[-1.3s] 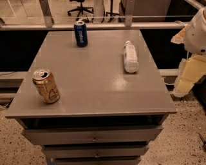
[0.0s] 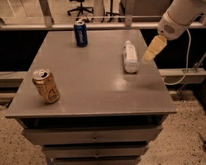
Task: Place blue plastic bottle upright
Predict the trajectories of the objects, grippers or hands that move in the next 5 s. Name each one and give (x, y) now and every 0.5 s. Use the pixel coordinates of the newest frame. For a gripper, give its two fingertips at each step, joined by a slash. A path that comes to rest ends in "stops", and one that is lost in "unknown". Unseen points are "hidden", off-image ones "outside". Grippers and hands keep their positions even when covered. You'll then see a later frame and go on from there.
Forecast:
clear plastic water bottle: (130, 57) (130, 57) (130, 57) (130, 57) (130, 57) (130, 57) (130, 54) (128, 50) (125, 41) (122, 34) (120, 32)
robot gripper: (144, 62)/(167, 32) (130, 52)/(157, 34) (118, 49)/(151, 37) (117, 52)/(147, 42) (116, 55)/(143, 47) (117, 55)/(139, 49) (119, 51)/(136, 46) (118, 46)/(131, 41) (114, 36)/(123, 30) (110, 28)/(117, 21) (108, 27)/(115, 19)

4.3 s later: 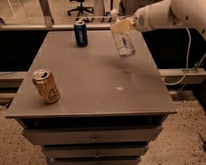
clear plastic water bottle: (122, 35) (121, 33) (121, 33) (122, 34) (122, 34) (124, 35) (126, 37) (127, 40) (127, 44) (128, 47) (129, 46)
robot gripper: (111, 29)/(118, 22) (109, 27)/(116, 20) (111, 29)/(119, 19) (114, 31)/(122, 20) (115, 34)/(124, 20) (118, 35)/(126, 23) (121, 37)/(128, 25) (122, 39)/(130, 27) (123, 43)/(130, 31) (124, 45)/(131, 34) (125, 47)/(133, 34)

